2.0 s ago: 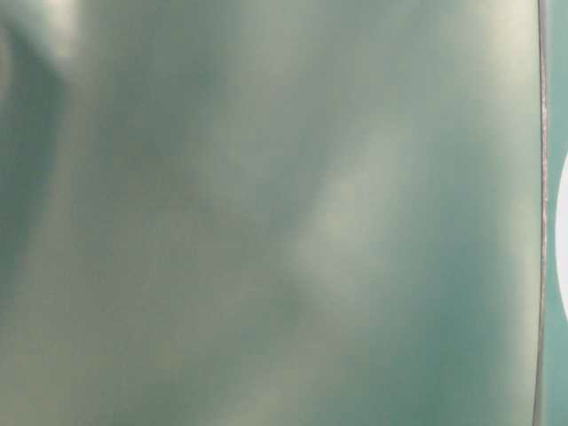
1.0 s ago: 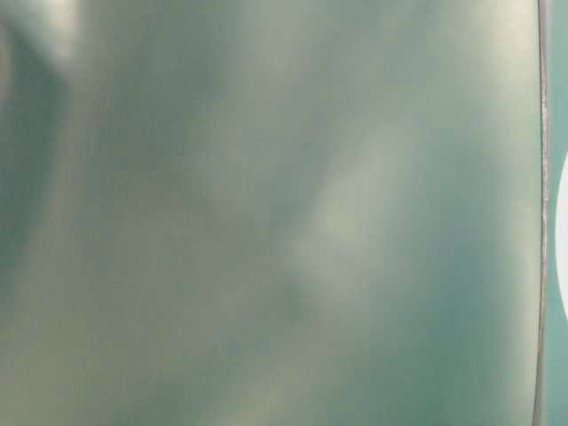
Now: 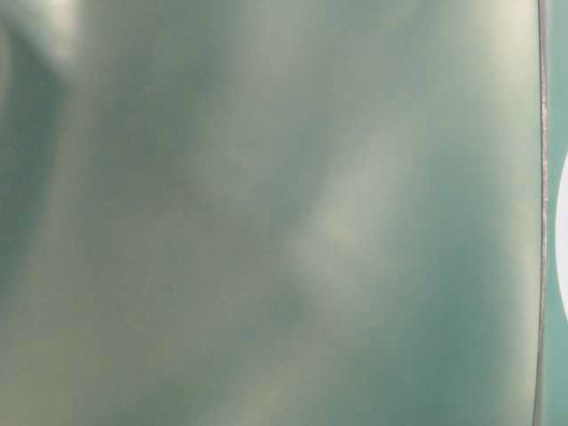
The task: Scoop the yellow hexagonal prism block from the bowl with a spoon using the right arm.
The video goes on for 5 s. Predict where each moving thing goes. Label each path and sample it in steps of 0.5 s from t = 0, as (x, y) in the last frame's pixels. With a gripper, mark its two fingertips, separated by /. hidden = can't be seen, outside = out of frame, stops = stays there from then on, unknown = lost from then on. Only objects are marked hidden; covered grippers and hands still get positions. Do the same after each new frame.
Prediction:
red plastic spoon: hidden hidden hidden hidden hidden hidden hidden hidden (502, 89) (513, 126) (530, 131)
robot's right gripper: outside outside outside outside outside outside outside outside (430, 33)/(442, 45) (446, 98)/(457, 97) (479, 125)/(484, 121)

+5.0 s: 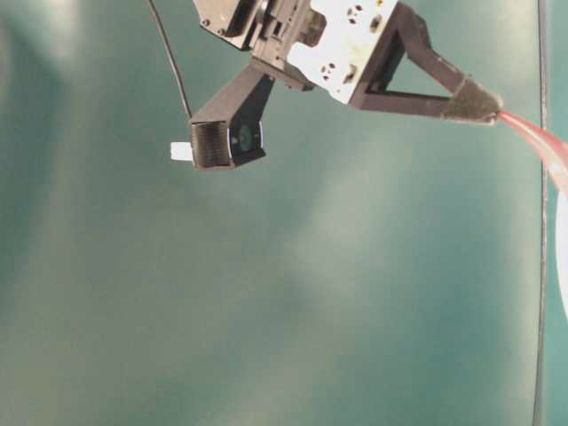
red plastic spoon: (530, 131) (543, 118) (555, 108) hidden (556, 153) (549, 212) (511, 226) (494, 185) (525, 118) stops
robot's right gripper: (479, 125)/(484, 121) (507, 122)/(506, 112) (562, 136)/(554, 125) outside outside outside/(565, 221) (443, 232)/(449, 216) (456, 171)/(466, 153) (493, 100)/(502, 72) (506, 127)/(507, 94) (537, 135)/(532, 101)

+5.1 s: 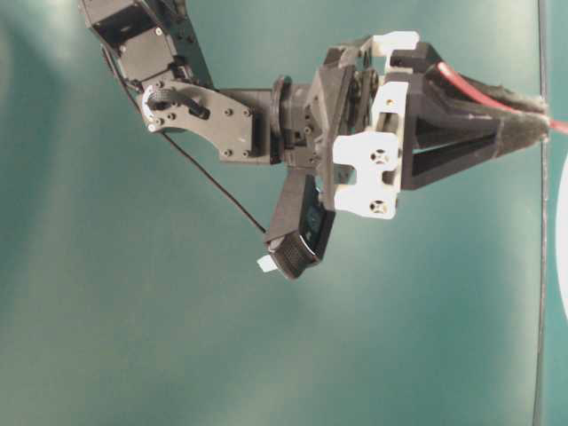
red plastic spoon: (528, 116) (532, 107) (535, 125) (539, 148) (539, 175) (537, 198) (537, 214) (535, 222) (536, 222) (469, 232) (400, 213)
yellow hexagonal prism block: hidden hidden hidden hidden hidden hidden hidden hidden (565, 316) (475, 300) (402, 276)
robot's right gripper: (537, 135)/(532, 101) (565, 134)/(557, 99) outside outside outside (557, 256)/(557, 214) (551, 268)/(552, 225) (526, 276)/(532, 234) (516, 253)/(527, 216) (420, 225)/(445, 198) (352, 198)/(385, 176)

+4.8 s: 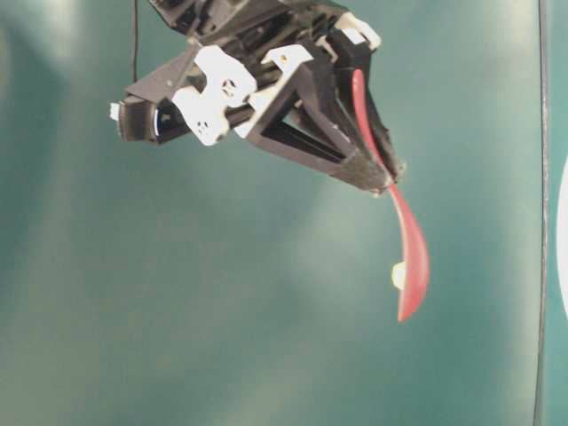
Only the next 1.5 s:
red plastic spoon: (402, 213) (398, 212) (391, 209) (391, 209)
yellow hexagonal prism block: (404, 276) (399, 275) (392, 272) (391, 272)
robot's right gripper: (361, 200)/(393, 177) (352, 198)/(385, 176) (347, 195)/(379, 174) (347, 194)/(378, 174)

